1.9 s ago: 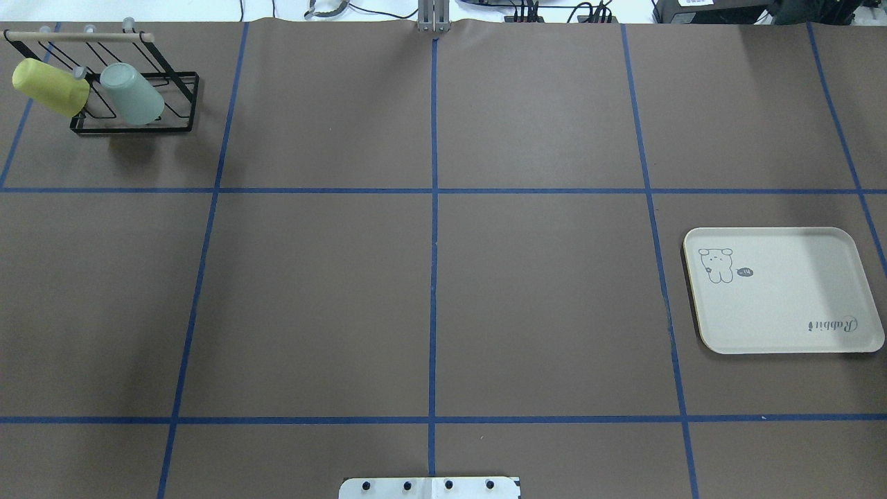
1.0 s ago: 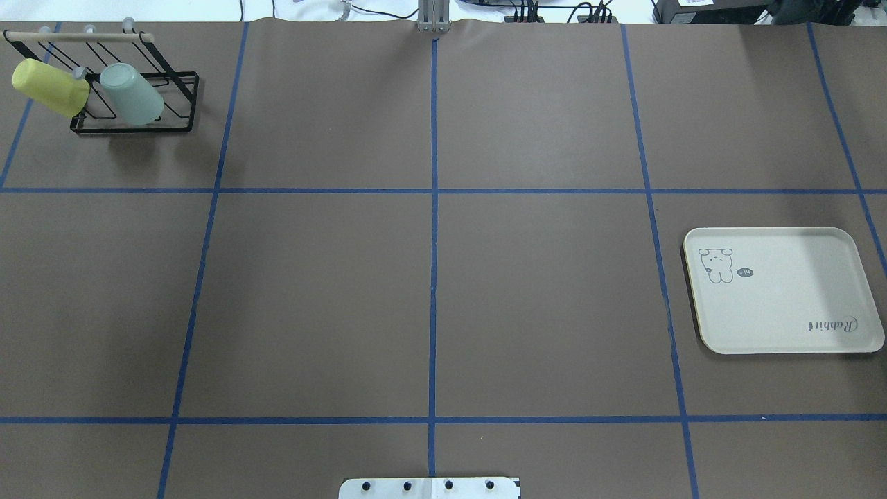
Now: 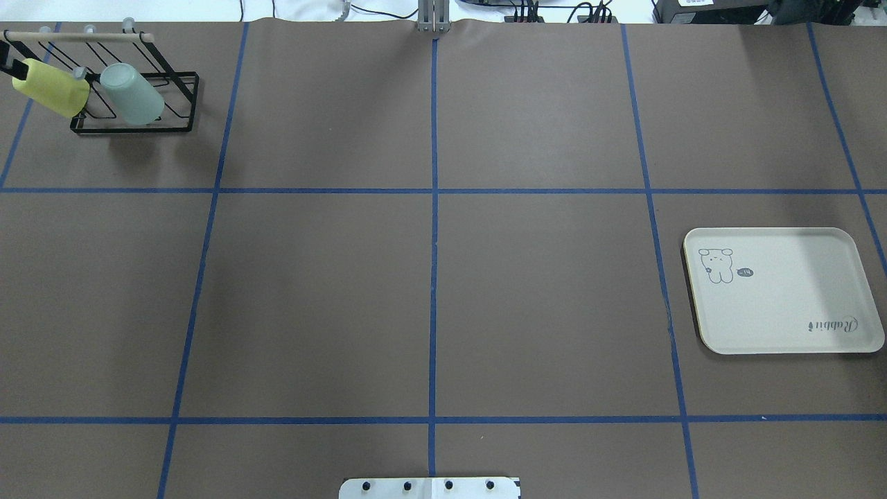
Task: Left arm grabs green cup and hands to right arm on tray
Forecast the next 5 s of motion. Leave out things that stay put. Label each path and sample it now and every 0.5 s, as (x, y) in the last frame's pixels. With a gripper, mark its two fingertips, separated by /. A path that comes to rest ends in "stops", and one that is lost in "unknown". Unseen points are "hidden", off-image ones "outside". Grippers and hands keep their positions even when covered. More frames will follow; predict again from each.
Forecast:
pale green cup: (132, 94) (132, 94) (132, 94) (132, 94) (127, 87) (118, 72) (110, 58) (100, 39) (140, 36) (277, 69) (382, 104)
robot's left gripper: outside/(24, 71) (29, 57)/(87, 57) (66, 73)/(123, 70) (91, 80)/(147, 78) (99, 88)/(152, 87) (114, 83)/(151, 82) (99, 59)/(139, 59) (54, 21)/(102, 23) (121, 28)/(165, 18) (258, 72)/(288, 40) (379, 133)/(397, 84)
robot's right gripper: outside outside outside outside outside outside outside outside (775, 95)/(816, 101) (657, 110)/(684, 131) (559, 135)/(569, 169)

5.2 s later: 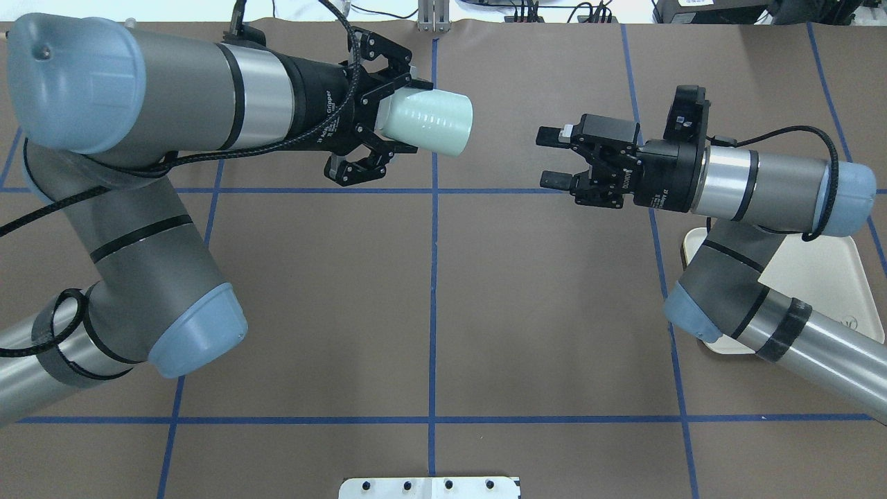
pale green cup: (425, 119) (457, 119) (467, 118) (481, 133) (490, 147) (492, 148) (492, 148) (492, 148) (491, 148) (486, 145) (478, 135)
robot's left gripper: (415, 143)/(429, 88) (449, 147)/(457, 86) (459, 148)/(465, 86) (473, 165)/(480, 104) (480, 177)/(489, 116) (480, 176)/(488, 115) (480, 176)/(488, 114) (481, 175)/(489, 114) (480, 175)/(488, 114) (473, 184)/(485, 106) (469, 188)/(483, 102)
robot's right gripper: (537, 138)/(541, 177) (523, 130)/(519, 174) (506, 134)/(501, 178) (503, 132)/(498, 176) (500, 130)/(495, 171) (491, 138)/(489, 160) (491, 137)/(488, 158) (491, 137)/(489, 158) (493, 139)/(490, 156) (492, 142)/(491, 150) (493, 145)/(493, 146)

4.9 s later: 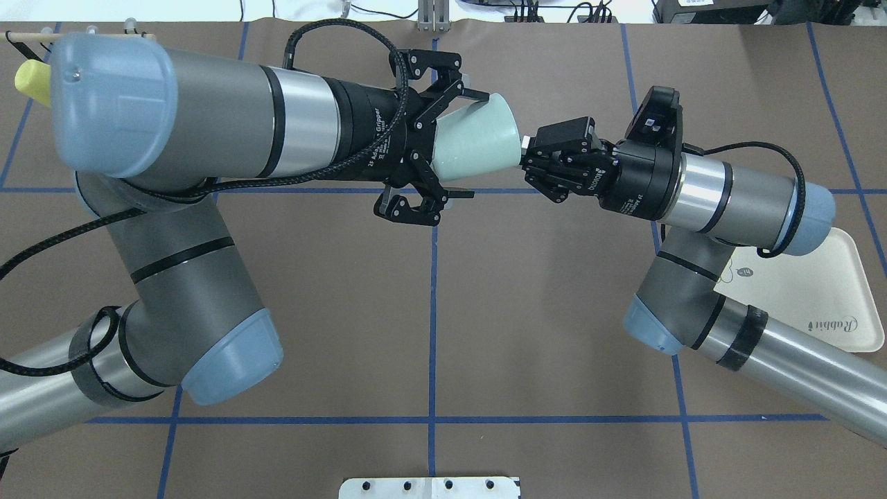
pale green cup: (477, 139) (486, 118) (538, 65) (586, 59) (647, 56) (729, 98) (764, 147) (799, 196) (813, 235) (806, 254) (806, 257)
robot's left gripper: (469, 188)/(484, 102) (466, 186)/(483, 101) (464, 183)/(482, 99) (427, 183)/(465, 115) (303, 132)/(360, 96) (191, 85)/(256, 75) (119, 57)/(190, 56) (68, 44)/(141, 43) (49, 45)/(123, 47) (46, 48)/(120, 50) (42, 55)/(115, 57)
robot's right gripper: (493, 145)/(493, 146) (503, 133)/(503, 134) (556, 82)/(556, 83) (613, 64)/(613, 65) (694, 49)/(695, 49) (755, 88)/(756, 88) (818, 154)/(819, 154) (850, 190)/(852, 190) (837, 224)/(839, 224) (831, 243)/(832, 243) (815, 250)/(840, 243)

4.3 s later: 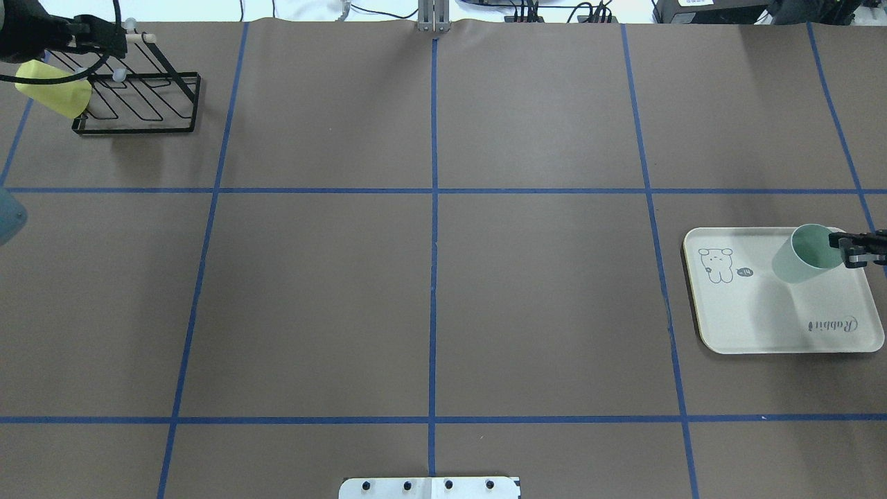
robot's left gripper: (47, 47)/(121, 49) (43, 54)/(116, 56) (39, 54)/(112, 56) outside/(58, 37) outside outside outside outside outside stops
robot's right gripper: (832, 239)/(834, 239) (823, 248)/(835, 244) (818, 249)/(860, 237) (863, 211)/outside outside outside outside outside outside outside outside

